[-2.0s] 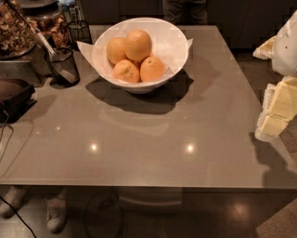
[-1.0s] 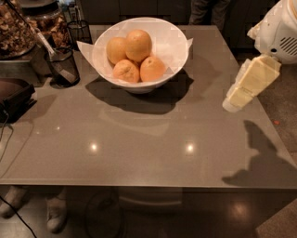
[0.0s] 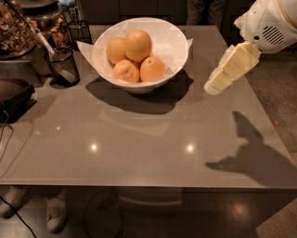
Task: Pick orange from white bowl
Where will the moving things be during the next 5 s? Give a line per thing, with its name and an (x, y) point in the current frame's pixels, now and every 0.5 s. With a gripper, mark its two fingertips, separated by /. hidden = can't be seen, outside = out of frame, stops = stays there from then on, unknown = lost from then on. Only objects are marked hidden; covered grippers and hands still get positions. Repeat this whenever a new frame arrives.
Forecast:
white robot gripper with cream fingers: (210, 91)/(235, 23) (185, 76)/(210, 14) (178, 71)/(202, 10) (165, 66)/(190, 10) (145, 59)/(170, 9) (141, 58)/(167, 10) (132, 59)/(156, 14) (129, 57)/(154, 13) (126, 54)/(151, 12) (129, 54)/(155, 14) (132, 53)/(157, 17)

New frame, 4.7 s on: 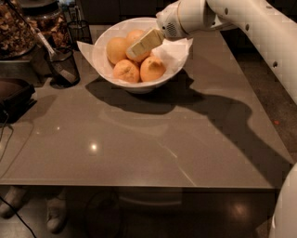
orange: (138, 46) (138, 46) (138, 46) (138, 46) (138, 46) (137, 46) (136, 45) (133, 42) (127, 38) (124, 37) (123, 37)
white robot gripper with cream fingers: (130, 54)/(156, 15) (132, 53)/(157, 18) (131, 54)/(155, 22) (129, 56)/(151, 27) (128, 57)/(146, 30) (127, 57)/(141, 33) (126, 57)/(136, 35) (123, 55)/(129, 33) (118, 51)/(124, 27) (115, 51)/(122, 27) (113, 52)/(120, 26)

